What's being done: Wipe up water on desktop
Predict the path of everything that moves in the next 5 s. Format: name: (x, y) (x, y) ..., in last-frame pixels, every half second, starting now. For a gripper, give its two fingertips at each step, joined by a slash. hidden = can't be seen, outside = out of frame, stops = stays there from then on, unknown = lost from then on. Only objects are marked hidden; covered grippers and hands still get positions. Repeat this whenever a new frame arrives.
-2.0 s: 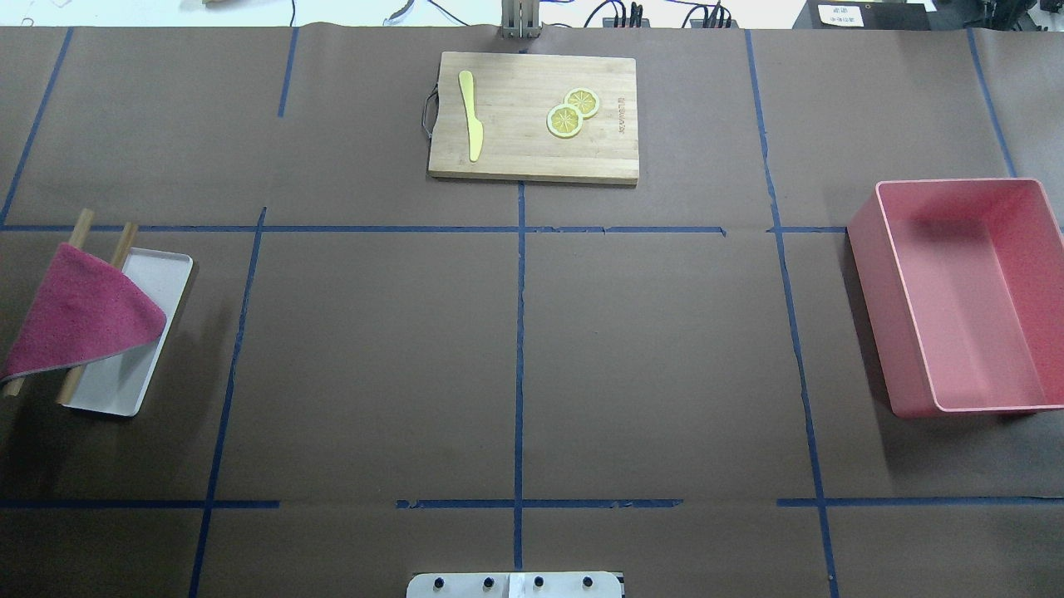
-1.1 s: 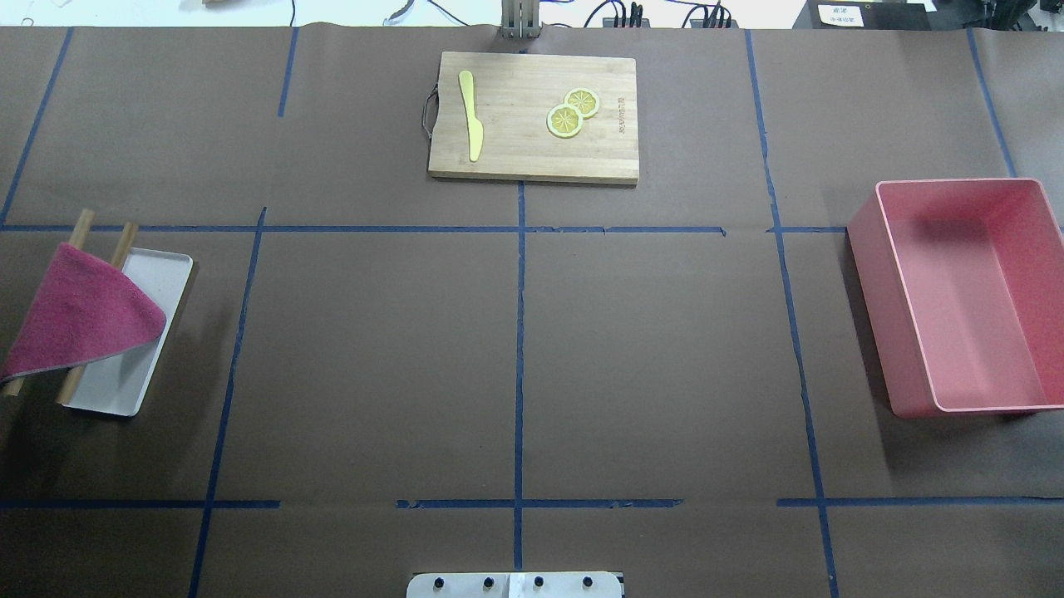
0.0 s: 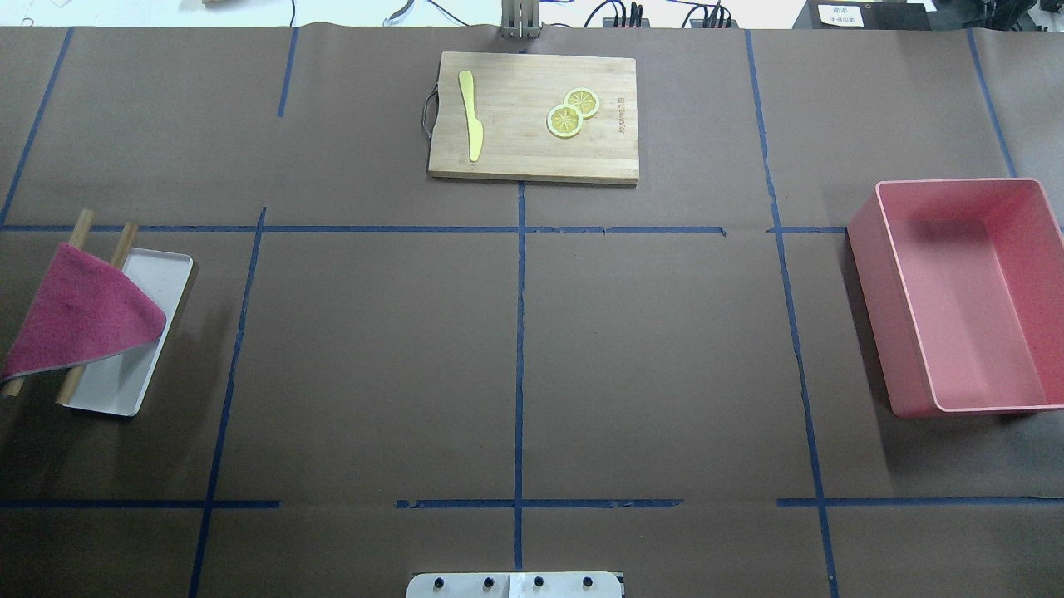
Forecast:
pink cloth: (83, 312) (83, 312) (83, 312) (83, 311) (83, 310) (89, 299) (131, 272) (333, 304) (450, 303) (516, 282) (562, 269)
robot's left gripper: outside outside/(55, 291) (14, 288)/(72, 297) (40, 293)/(61, 297) (48, 293)/(50, 294) (60, 280)/(62, 281) (161, 244)/(163, 243) (335, 279)/(336, 278) (442, 266)/(444, 265) (514, 238)/(516, 236) (568, 232)/(569, 230)
robot's right gripper: outside outside outside outside outside outside outside outside (995, 240)/(1042, 217) (831, 246)/(880, 218) (690, 271)/(738, 235)

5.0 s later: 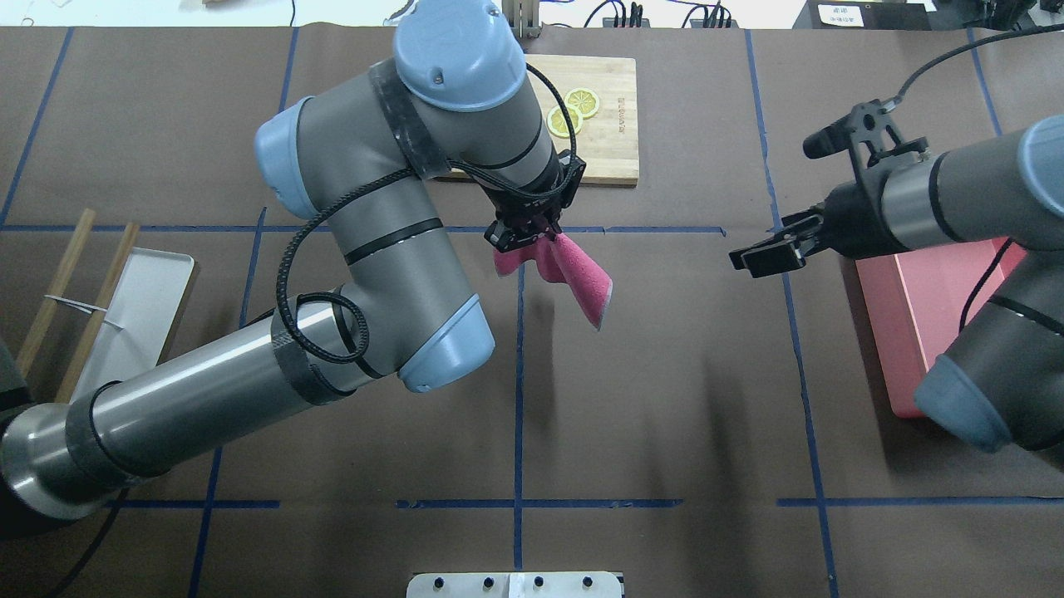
pink cloth: (559, 269) (589, 270) (595, 269) (597, 269) (597, 269) (610, 275) (628, 300) (640, 354) (621, 380) (657, 377) (707, 361)
robot's left gripper: (564, 231)/(566, 230) (588, 236)/(589, 234) (597, 235)/(598, 234) (600, 235)/(602, 234) (601, 236)/(604, 232) (596, 242)/(613, 225) (575, 229)/(602, 202) (416, 197)/(450, 168) (273, 169)/(316, 140) (212, 173)/(263, 140) (189, 177)/(241, 144)
robot's right gripper: (699, 268)/(746, 233) (606, 291)/(657, 251) (587, 306)/(638, 264) (589, 305)/(637, 267) (604, 289)/(629, 269) (622, 277)/(625, 275) (652, 294)/(655, 292) (665, 367)/(669, 366) (612, 380)/(615, 379) (635, 360)/(638, 360) (774, 357)/(777, 356)

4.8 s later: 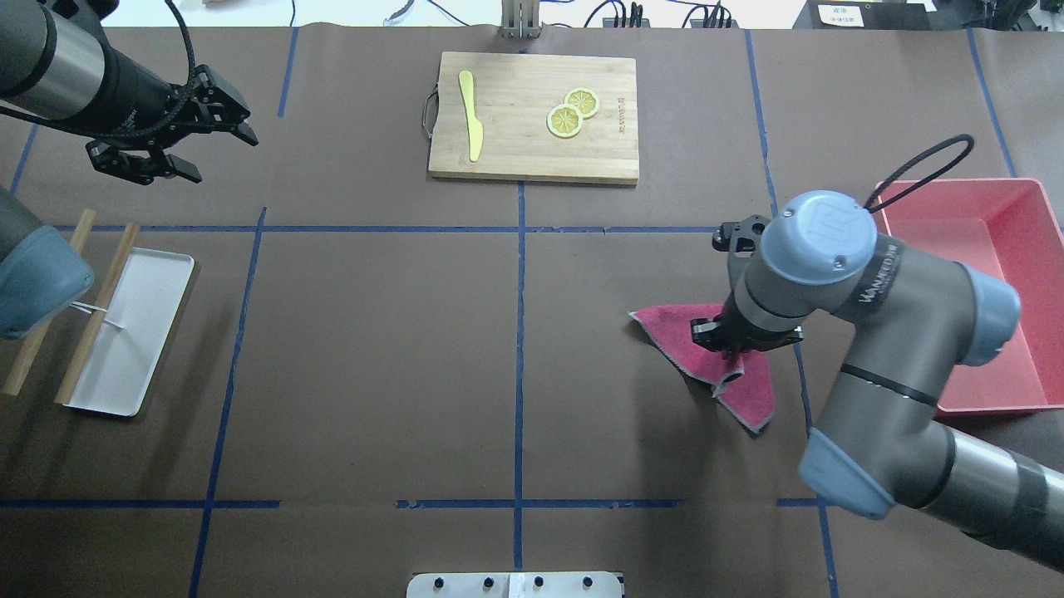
pink cloth: (716, 355) (690, 371) (660, 387) (654, 361) (726, 326) (666, 339) (605, 352) (675, 303) (856, 241) (959, 233) (958, 266)
robot's left gripper: (201, 172)/(252, 139) (151, 186)/(207, 158) (111, 188)/(169, 163) (108, 188)/(166, 164) (105, 190)/(163, 166) (98, 195)/(156, 171) (74, 197)/(136, 176) (52, 196)/(115, 178) (34, 205)/(99, 188) (26, 212)/(93, 196) (22, 213)/(93, 196)
robot's right gripper: (727, 355)/(730, 354) (757, 359)/(760, 359) (589, 373)/(593, 373) (616, 338)/(620, 339) (719, 330)/(722, 330) (621, 367)/(624, 367) (568, 369)/(572, 370) (688, 299)/(691, 299) (896, 213)/(900, 214) (1062, 238)/outside (1061, 267)/outside

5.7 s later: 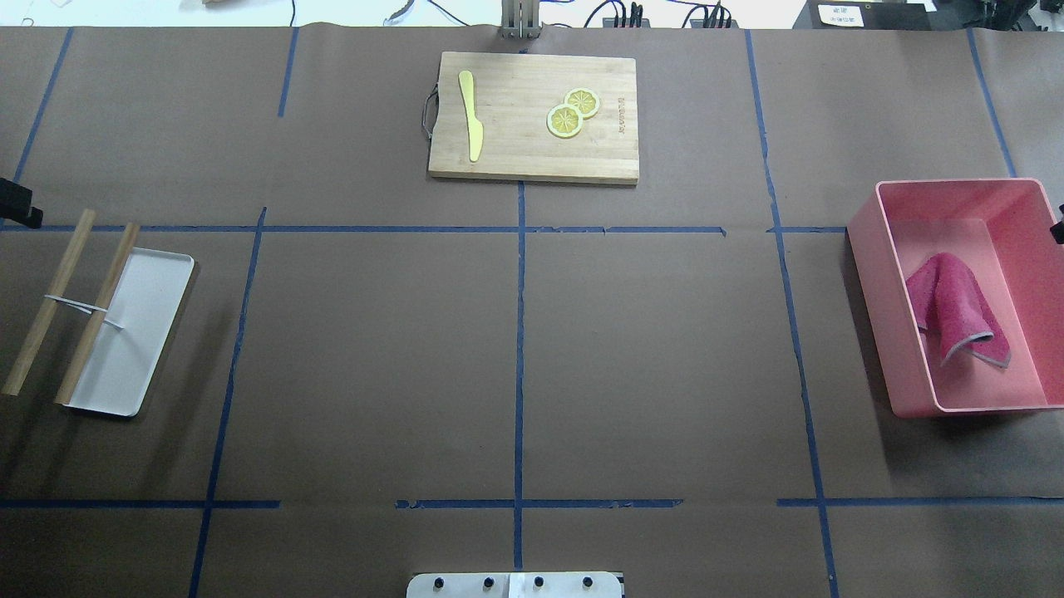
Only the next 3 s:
robot's left gripper: outside/(33, 220) outside outside outside outside outside outside

